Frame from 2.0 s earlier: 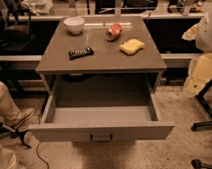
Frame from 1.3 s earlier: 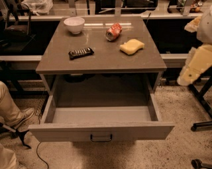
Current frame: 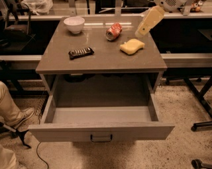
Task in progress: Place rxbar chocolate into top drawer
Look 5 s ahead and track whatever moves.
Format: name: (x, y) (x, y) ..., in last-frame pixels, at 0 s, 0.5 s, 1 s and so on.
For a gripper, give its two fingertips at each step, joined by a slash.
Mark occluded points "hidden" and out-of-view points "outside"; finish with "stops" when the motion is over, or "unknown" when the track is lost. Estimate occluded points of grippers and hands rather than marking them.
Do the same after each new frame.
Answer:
robot gripper: (138, 35)/(139, 16) (132, 38)/(134, 18) (117, 50)/(121, 25) (106, 57)/(110, 33) (98, 61)/(102, 38) (94, 63)/(98, 40) (88, 63)/(92, 41) (83, 63)/(87, 42) (80, 64)/(84, 44) (80, 63)/(83, 47) (80, 62)/(82, 50)

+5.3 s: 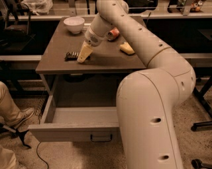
black chocolate rxbar: (78, 56) (77, 56) (78, 53) (84, 53) (90, 52) (103, 62) (116, 77) (123, 90) (123, 96) (121, 100) (121, 101)
robot gripper: (80, 61)/(82, 51) (80, 59)/(82, 53) (82, 57)/(83, 50) (89, 57)/(90, 49) (95, 58)/(97, 49) (107, 68)/(109, 58) (119, 84)/(122, 75) (126, 95)/(128, 87) (125, 101)/(127, 94) (123, 104)/(125, 96) (123, 104)/(125, 95)

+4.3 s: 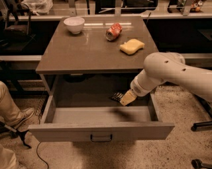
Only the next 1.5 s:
black chocolate rxbar: (121, 99) (121, 101) (122, 103) (122, 104)

